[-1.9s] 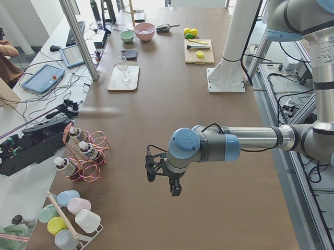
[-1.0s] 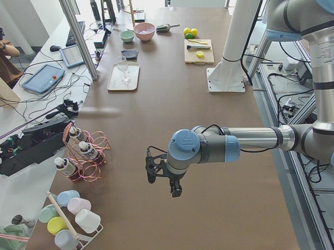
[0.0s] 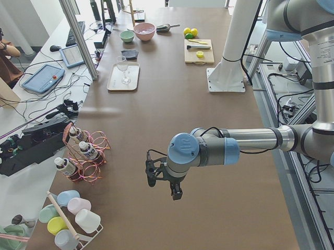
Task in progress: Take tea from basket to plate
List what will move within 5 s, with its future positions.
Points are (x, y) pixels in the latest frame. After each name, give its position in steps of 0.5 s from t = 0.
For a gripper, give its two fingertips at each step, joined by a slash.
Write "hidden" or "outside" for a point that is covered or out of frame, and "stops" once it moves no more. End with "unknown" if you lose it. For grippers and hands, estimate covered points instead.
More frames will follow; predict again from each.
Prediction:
robot's left gripper: (173, 194)/(169, 173) (174, 195)/(170, 174) (174, 194)/(170, 173) (173, 194)/(169, 173) (171, 194)/(167, 172) (158, 187)/(153, 166) (135, 169)/(126, 150) (109, 155)/(96, 140) (98, 149)/(81, 138) (87, 133)/(68, 124) (81, 131)/(61, 124)
robot's right gripper: (167, 5)/(167, 0) (164, 7)/(164, 3) (161, 13)/(159, 9) (159, 16)/(155, 13) (159, 19)/(153, 17) (158, 19)/(150, 18) (155, 21)/(145, 20) (155, 23)/(145, 22) (153, 26)/(145, 25) (152, 26)/(144, 26) (149, 27)/(141, 26)

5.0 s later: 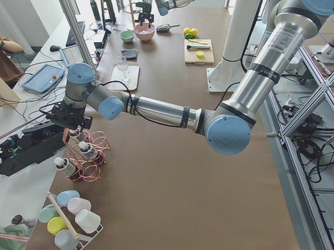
copper wire basket: (88, 155) (88, 155) (88, 155) (88, 155) (88, 155) (88, 155) (88, 155) (88, 155) (91, 150) (104, 139) (119, 124)
tea bottle with white cap: (80, 137) (80, 137) (80, 137) (80, 137) (80, 137) (80, 137) (80, 137) (80, 137) (84, 132) (96, 124) (109, 110)
tea bottle with white cap: (92, 153) (92, 153) (92, 153) (92, 153) (92, 153) (92, 153) (92, 153) (92, 152) (95, 147) (109, 135) (123, 120)
tea bottle with white cap: (68, 169) (68, 169) (68, 169) (68, 169) (68, 169) (68, 169) (68, 169) (69, 168) (72, 163) (87, 153) (105, 137)
robot's left gripper: (81, 131)/(61, 124) (78, 136)/(57, 129) (77, 136)/(56, 129) (76, 136)/(57, 130) (74, 137)/(57, 131) (73, 137)/(58, 132) (70, 136)/(61, 133) (68, 136)/(62, 134) (70, 128)/(65, 126) (84, 115)/(79, 113) (109, 95)/(104, 93)
robot's right gripper: (148, 27)/(141, 26) (148, 28)/(138, 26) (152, 29)/(142, 28) (154, 33)/(144, 32) (157, 36)/(146, 36) (159, 38)/(149, 38) (159, 38)/(149, 38) (160, 35)/(149, 35) (159, 33)/(148, 33) stops

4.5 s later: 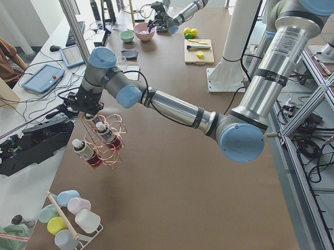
copper wire basket: (104, 140) (119, 125) (133, 110) (146, 96) (153, 86) (161, 76) (166, 68) (167, 69) stops
tea bottle with white cap: (95, 124) (108, 110) (121, 97) (133, 84) (142, 74) (151, 64) (158, 56) (160, 57) (161, 58) (164, 58) (165, 58)
tea bottle with white cap: (109, 135) (123, 120) (138, 105) (150, 92) (158, 82) (165, 72) (171, 65) (172, 65) stops
tea bottle with white cap: (87, 153) (105, 138) (123, 122) (138, 108) (145, 95) (153, 83) (159, 75) (160, 75) (161, 75) stops
robot's left gripper: (84, 115)/(79, 113) (109, 95)/(104, 93) (125, 84)/(121, 82) (135, 67)/(131, 66) (150, 55)/(147, 54) (159, 47)/(155, 46) (166, 44)/(162, 43) (167, 44)/(164, 44) stops
robot's right gripper: (160, 31)/(148, 31) (160, 31)/(149, 31) (160, 31)/(149, 31) (160, 31)/(149, 31) (160, 31)/(149, 31) (161, 30)/(150, 30) (162, 29)/(151, 29) (162, 29)/(151, 29) (162, 29)/(151, 29) (163, 31)/(152, 31) (167, 36)/(155, 37)

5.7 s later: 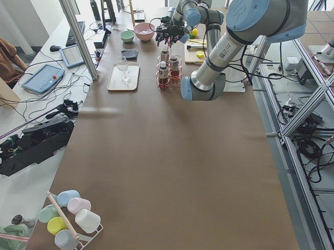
copper wire basket: (169, 70) (169, 70) (169, 70) (169, 70) (169, 70) (169, 70) (169, 70) (168, 70) (168, 69) (167, 69) (160, 73)
tea bottle with white cap: (165, 58) (165, 58) (165, 58) (164, 58) (165, 58) (164, 54) (163, 49) (160, 45) (148, 45) (136, 44) (129, 44)
tea bottle with white cap: (174, 66) (174, 66) (174, 67) (174, 67) (174, 67) (174, 67) (174, 67) (174, 67) (173, 66) (172, 65) (165, 70)
tea bottle with white cap: (163, 74) (163, 75) (163, 75) (163, 75) (162, 75) (162, 75) (162, 75) (162, 75) (161, 75) (161, 75) (153, 80)
robot's left gripper: (168, 46)/(165, 45) (168, 46)/(165, 45) (168, 46)/(165, 45) (168, 46)/(164, 45) (167, 47)/(164, 46) (167, 47)/(164, 46) (167, 47)/(164, 46) (167, 47)/(164, 46) (166, 47)/(163, 46) (165, 47)/(162, 45) (160, 46)/(157, 45)
robot's right gripper: (169, 46)/(157, 45) (170, 49)/(158, 47) (169, 49)/(159, 47) (166, 49)/(161, 49) (166, 48)/(162, 47) (167, 47)/(162, 46) (165, 41)/(160, 40) (162, 30)/(157, 29) (153, 19)/(149, 19) (135, 23)/(131, 22) (126, 38)/(123, 36)

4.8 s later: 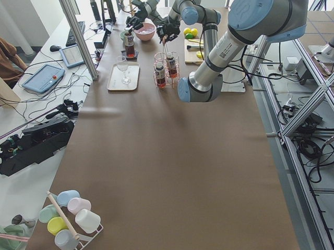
copper wire basket: (166, 68) (154, 79) (141, 89) (128, 100) (111, 128) (94, 156) (90, 159) (89, 157) (90, 156) stops
tea bottle with white cap: (129, 44) hidden hidden hidden hidden (128, 59) stops
tea bottle with white cap: (171, 65) (158, 76) (146, 88) (133, 99) (116, 126) (98, 152) (94, 156) (94, 154) (95, 153) stops
tea bottle with white cap: (160, 74) (146, 87) (131, 99) (116, 111) (97, 141) (77, 171) (73, 174) (72, 173) (73, 171) (74, 169) (76, 169)
robot's left gripper: (163, 46)/(160, 44) (155, 48)/(152, 46) (142, 58)/(138, 57) (118, 80)/(114, 78) (82, 114)/(77, 113) (69, 141)/(64, 140) (69, 143)/(64, 142) (70, 141)/(65, 140) (72, 140)/(66, 138) (77, 137)/(66, 135) (83, 133)/(62, 128)
robot's right gripper: (128, 31)/(124, 29) (126, 44)/(123, 42) (128, 48)/(125, 45) (128, 48)/(125, 46) (131, 49)/(124, 44) (134, 46)/(125, 41) (141, 41)/(131, 36) (147, 31)/(138, 30) (162, 29)/(155, 27) (170, 17)/(165, 14) (172, 9)/(171, 5)

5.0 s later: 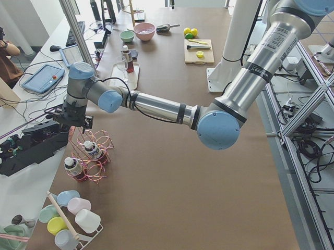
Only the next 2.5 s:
robot's left gripper: (83, 133)/(62, 128) (92, 120)/(73, 113) (113, 118)/(97, 109) (133, 137)/(124, 123) (144, 149)/(137, 134) (155, 164)/(149, 147)

